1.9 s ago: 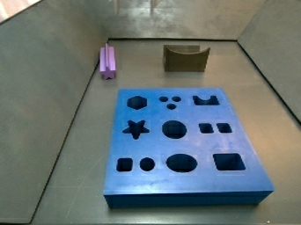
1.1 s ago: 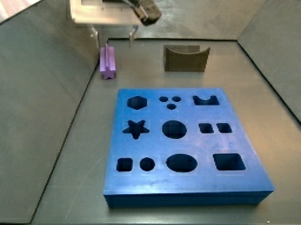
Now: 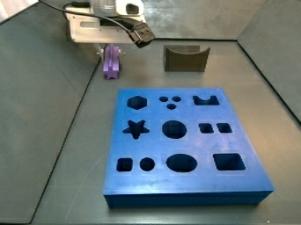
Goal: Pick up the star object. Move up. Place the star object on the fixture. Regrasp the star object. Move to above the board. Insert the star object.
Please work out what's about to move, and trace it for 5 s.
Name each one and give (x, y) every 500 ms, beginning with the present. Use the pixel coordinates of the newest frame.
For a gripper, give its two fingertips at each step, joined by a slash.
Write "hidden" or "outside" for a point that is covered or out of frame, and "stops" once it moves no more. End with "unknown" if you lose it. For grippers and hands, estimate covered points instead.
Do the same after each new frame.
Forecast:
purple star peg: (111, 62) (113, 61) (115, 60) (114, 49) (113, 35) (110, 15) (119, 9) (130, 6) (144, 6) (160, 6) (173, 3)
gripper: (121, 64)/(105, 64) (120, 62)/(108, 62) (122, 62)/(111, 63) (122, 52)/(110, 53) (121, 38)/(108, 39) (119, 18)/(105, 19) (124, 4)/(109, 5) (139, 4)/(124, 6) (153, 5)/(138, 7) (168, 6)/(153, 8) (180, 6)/(165, 7)

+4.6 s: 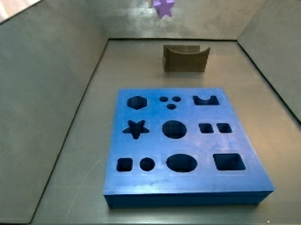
purple star peg: (163, 6) (175, 3) (185, 4) (190, 7) (189, 26) (189, 45) stops
gripper: (170, 6)/(155, 8) (183, 6)/(168, 7) (195, 6)/(180, 7) (199, 10)/(184, 11) (195, 35)/(182, 35) (195, 51)/(182, 50) (203, 50)/(175, 50) (208, 32)/(178, 32) (214, 10)/(181, 10) outside outside

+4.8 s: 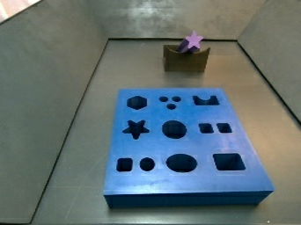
purple star peg: (189, 46) (189, 46) (189, 46) (189, 46) (189, 46) (189, 46) (189, 46) (190, 40) (193, 30) (195, 20) hidden
gripper: outside outside outside outside outside outside (213, 9)/(179, 8) (208, 34)/(177, 34) (198, 46)/(184, 46) (205, 23)/(191, 22) outside

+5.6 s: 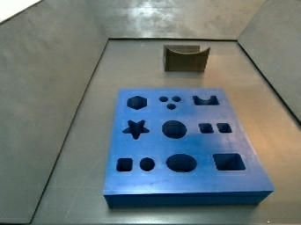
purple star peg: hidden hidden (152, 0) (150, 4) (150, 6) (147, 17) (140, 41) (135, 69) (135, 83) (137, 86) (138, 87)
gripper: outside outside outside outside outside outside (158, 9)/(125, 6) (152, 57)/(125, 51) (149, 74)/(126, 66) (152, 73)/(130, 64) (151, 76)/(130, 66)

